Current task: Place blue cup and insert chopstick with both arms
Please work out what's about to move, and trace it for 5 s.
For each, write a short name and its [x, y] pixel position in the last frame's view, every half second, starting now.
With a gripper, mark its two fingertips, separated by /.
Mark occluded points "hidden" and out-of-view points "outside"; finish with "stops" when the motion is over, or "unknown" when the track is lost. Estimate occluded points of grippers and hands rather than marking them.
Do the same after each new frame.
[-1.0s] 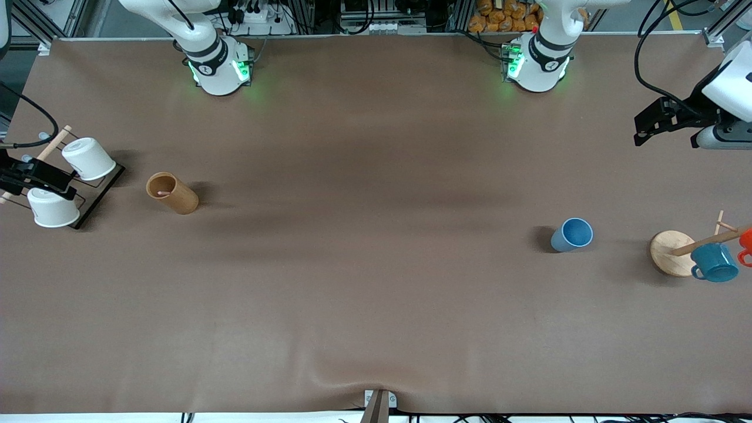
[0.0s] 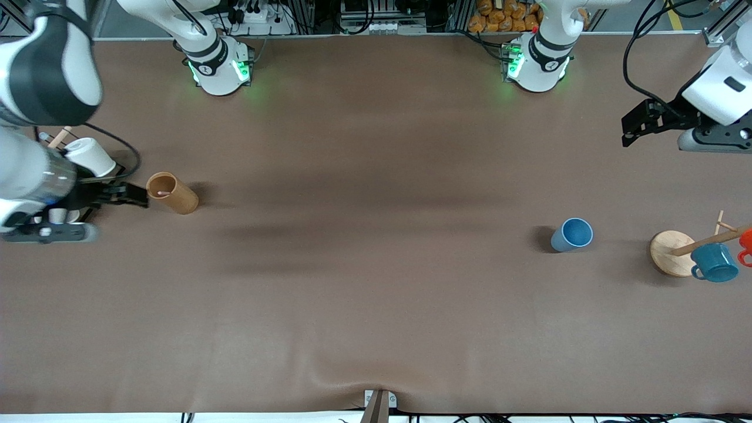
blue cup: [572, 235] [572, 235] [572, 235] [572, 235] [571, 236] [551, 231] [485, 210] [423, 191] [390, 175] [374, 169] [372, 168]
pink chopstick: [173, 197] hidden hidden hidden hidden hidden hidden [164, 190] [144, 180] [187, 187] [247, 175]
robot's left gripper: [626, 144]/[677, 146] [600, 186]/[644, 188] [591, 223]/[628, 225] [574, 235]/[608, 238] [576, 236]/[596, 238] [580, 240]/[582, 240] [517, 228]/[519, 229] [430, 186]/[431, 186] [396, 167]/[398, 167] [382, 164]/[385, 164] [377, 174]/[402, 169]
robot's right gripper: [101, 205]/[145, 204] [146, 195]/[187, 191] [144, 194]/[185, 191] [143, 199]/[179, 196] [153, 197]/[175, 195] [156, 194]/[170, 193] [157, 192]/[161, 191] [145, 178]/[149, 178] [116, 165]/[121, 165] [159, 170]/[164, 169] [221, 167]/[225, 168]

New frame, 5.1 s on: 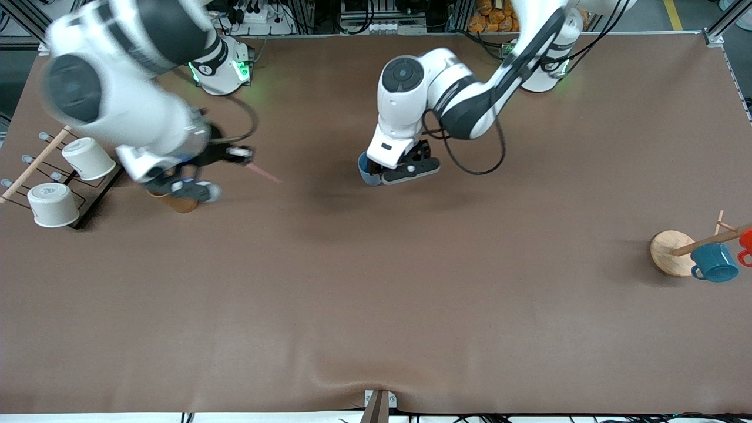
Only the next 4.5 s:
pink chopstick: [261, 172] [315, 159] [369, 146] [369, 160] [368, 171] stops
robot's left gripper: [381, 176]/[412, 168] [421, 198]/[458, 187] [492, 213]/[532, 203] [549, 210]/[594, 205] [602, 193]/[652, 189] [647, 175]/[698, 174] [646, 165]/[697, 165] [648, 156]/[700, 157] [644, 155]/[695, 156] [640, 153]/[691, 154]
robot's right gripper: [241, 160]/[245, 160] [326, 129]/[330, 130] [360, 131]/[363, 133] [363, 137]/[366, 139] [348, 136]/[369, 148] [265, 137]/[302, 158] [153, 192]/[195, 202] [56, 208]/[103, 212] [31, 183]/[75, 183] [26, 173]/[72, 173]

